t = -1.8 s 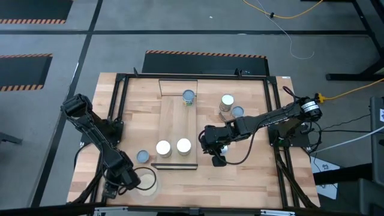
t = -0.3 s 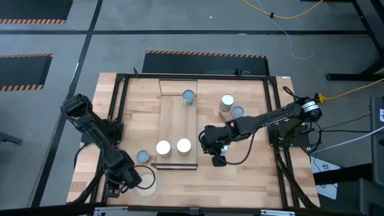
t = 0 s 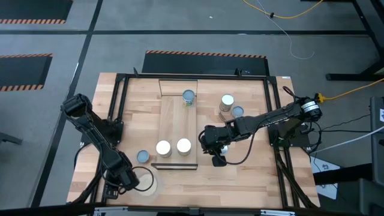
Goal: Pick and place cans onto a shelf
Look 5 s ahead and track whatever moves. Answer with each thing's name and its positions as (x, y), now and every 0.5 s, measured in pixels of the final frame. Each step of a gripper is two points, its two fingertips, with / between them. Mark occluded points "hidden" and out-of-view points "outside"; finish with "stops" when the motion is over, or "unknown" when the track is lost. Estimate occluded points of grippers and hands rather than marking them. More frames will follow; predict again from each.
small can with orange label: hidden (110, 176) (111, 174) (112, 173) (112, 173) (112, 173) hidden (142, 153) (142, 130) (155, 112) (163, 104)
robot's left gripper: (110, 185)/(109, 190) (117, 181)/(116, 186) (117, 178)/(117, 183) (116, 175)/(115, 180) (115, 176)/(115, 178) (115, 177)/(115, 177) (122, 171)/(122, 171) (131, 158)/(131, 158) (143, 138)/(143, 138) (156, 118)/(156, 118) (166, 106)/(166, 106)

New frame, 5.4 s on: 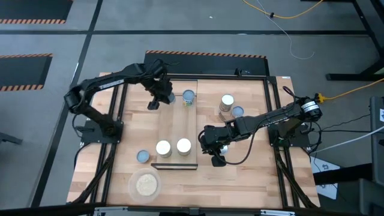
robot's left gripper: (169, 103)/(169, 103) (171, 103)/(171, 103) (171, 103)/(171, 103) (170, 101)/(170, 102) (169, 100)/(169, 102) (171, 102)/(170, 104) (170, 101)/(170, 104) (169, 98)/(168, 102) (169, 99)/(168, 101) (171, 102)/(171, 102) (175, 95)/(175, 96)

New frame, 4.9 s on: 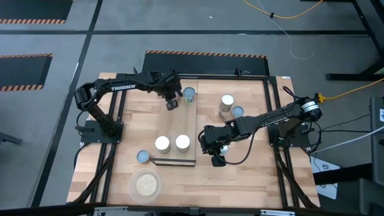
robot's left gripper: (175, 97)/(175, 97) (174, 94)/(175, 96) (174, 94)/(175, 97) (176, 96)/(177, 99) (178, 93)/(179, 96) (179, 95)/(180, 97) (178, 97)/(178, 97) (174, 102)/(174, 102) (172, 105)/(172, 105) (169, 101)/(169, 101) (169, 101)/(169, 102)
robot's right gripper: (204, 154)/(203, 152) (204, 154)/(203, 152) (204, 154)/(203, 152) (204, 154)/(203, 152) (204, 154)/(203, 152) (204, 154)/(203, 152) (204, 154)/(203, 152) (204, 154)/(203, 152) (204, 154)/(203, 152) (202, 149)/(201, 147) (201, 143)/(200, 141)

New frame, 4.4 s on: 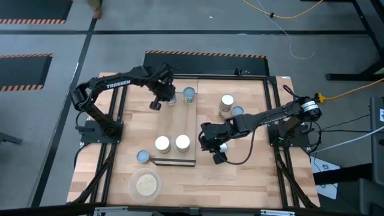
robot's left gripper: (170, 101)/(170, 101) (169, 101)/(169, 101) (170, 101)/(169, 102) (170, 101)/(169, 103) (171, 100)/(170, 102) (169, 97)/(168, 99) (157, 103)/(156, 106) (155, 111)/(154, 114) stops
robot's right gripper: (203, 151)/(202, 149) (201, 144)/(200, 142) (201, 143)/(200, 141) (201, 143)/(200, 141) (201, 143)/(200, 141) (204, 142)/(203, 140) (214, 123)/(214, 121) (219, 111)/(220, 109) (223, 104)/(223, 102) stops

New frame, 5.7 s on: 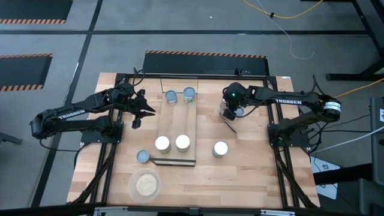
tall silver can: (226, 104) (226, 104) (222, 102) (205, 107) (184, 114) (171, 120) (170, 123) stops
robot's right gripper: (226, 104)/(226, 103) (226, 104)/(226, 102) (224, 102)/(224, 102) (213, 101)/(213, 101) (188, 112)/(188, 112) (173, 123)/(173, 123) (174, 127)/(174, 127) (174, 128)/(174, 128) (174, 128)/(173, 127) (174, 129)/(173, 126) (181, 126)/(180, 123)

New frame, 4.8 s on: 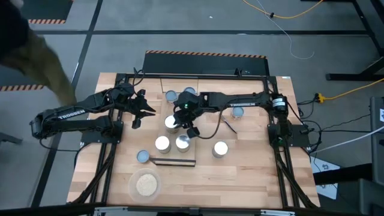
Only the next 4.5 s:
robot's right gripper: (175, 128)/(174, 125) (183, 119)/(182, 116) (177, 119)/(176, 116) (174, 123)/(173, 120) (178, 121)/(177, 118) (199, 139)/(198, 136) (216, 158)/(216, 154) (221, 156)/(221, 153) stops

